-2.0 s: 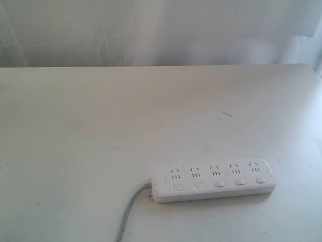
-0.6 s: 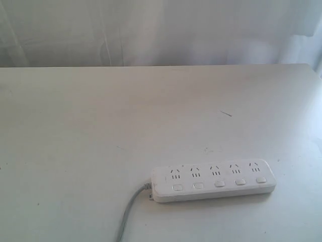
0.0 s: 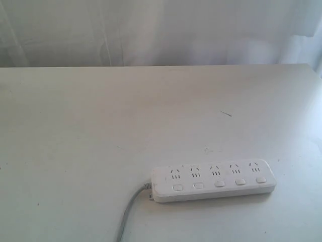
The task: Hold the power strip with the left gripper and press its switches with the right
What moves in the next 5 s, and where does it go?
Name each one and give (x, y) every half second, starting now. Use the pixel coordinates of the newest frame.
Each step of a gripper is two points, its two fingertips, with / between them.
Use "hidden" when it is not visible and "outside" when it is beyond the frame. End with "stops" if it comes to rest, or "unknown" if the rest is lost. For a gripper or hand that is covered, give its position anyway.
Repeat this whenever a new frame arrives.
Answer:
robot's left gripper: outside outside outside outside outside outside outside (101, 114)/(102, 118) (161, 155)/(160, 159) (182, 118)/(185, 178) (186, 114)/(190, 174)

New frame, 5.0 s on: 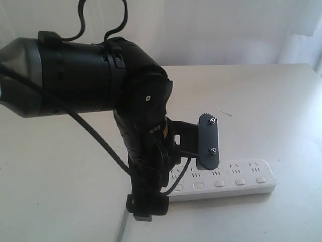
robot's left gripper: (186, 114)/(190, 174) (178, 127)/(184, 188) (183, 114)/(197, 171) (191, 121)/(200, 170) (201, 123)/(204, 170) (198, 125)/(202, 171) (198, 124)/(203, 174) (199, 125)/(206, 176) (205, 118)/(213, 169) (194, 125)/(204, 172) (202, 118)/(221, 161)

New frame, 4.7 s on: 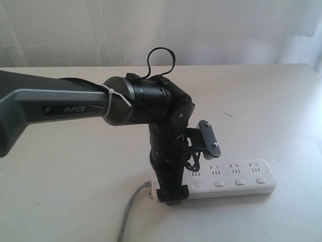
white power strip: (213, 180) (213, 180) (214, 179) (214, 178) (213, 179) (190, 188) (188, 189) (189, 192) (190, 194) (190, 196) (190, 197)
robot's left gripper: (189, 123)/(204, 167) (202, 119)/(221, 163) (193, 130)/(202, 176) (190, 135)/(203, 172) (189, 135)/(200, 170) (171, 138)/(173, 174) (169, 136)/(173, 174) (166, 140)/(171, 178) (167, 141)/(172, 179) (168, 142)/(171, 180) (167, 142)/(171, 181)

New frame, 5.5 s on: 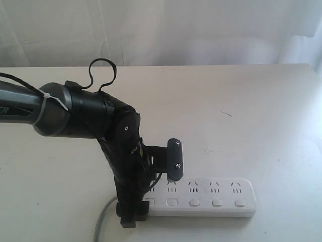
white power strip: (190, 197) (189, 198) (188, 199) (187, 199) (185, 200) (183, 202) stops
robot's left gripper: (167, 142)/(171, 181) (167, 143)/(170, 181) (166, 144)/(169, 183) (166, 144)/(169, 183) (162, 147)/(164, 186) stops
robot's right gripper: outside (257, 98)/(258, 98) (250, 104)/(250, 104) (204, 145)/(204, 145) (185, 187)/(185, 187) (188, 204)/(188, 204) (188, 204)/(188, 204) (184, 203)/(184, 203) (178, 208)/(178, 208) (179, 206)/(179, 206) (181, 202)/(181, 202)

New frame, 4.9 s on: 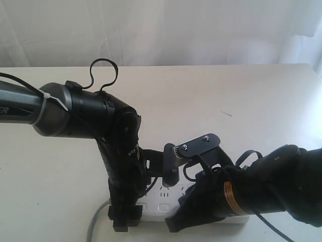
white power strip: (182, 202) (182, 202) (181, 203) (180, 203) (179, 204) (178, 204) (175, 195) (173, 192) (174, 195) stops
robot's left gripper: (160, 148)/(162, 187) (160, 148)/(162, 187) (160, 148)/(162, 187) (159, 148)/(161, 187) (156, 151)/(158, 190) (155, 152)/(157, 191) (152, 142)/(157, 179) (154, 143)/(158, 180) (154, 145)/(158, 183) stops
robot's right gripper: (181, 202)/(181, 202) (180, 204)/(180, 204) (187, 212)/(187, 212) (187, 206)/(187, 206) (198, 186)/(198, 186) (201, 197)/(201, 197) (205, 198)/(205, 198) (207, 191)/(207, 191) (202, 200)/(202, 200) (201, 196)/(201, 196) (198, 196)/(198, 196)

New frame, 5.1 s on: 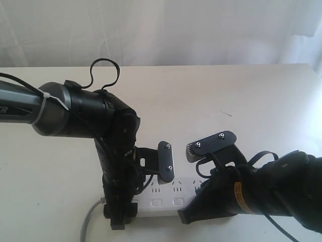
robot's right gripper: (197, 195)/(197, 195) (196, 202)/(196, 202) (204, 204)/(204, 204) (214, 187)/(214, 187) (219, 193)/(219, 193) (229, 200)/(229, 200) (222, 198)/(222, 197) stops

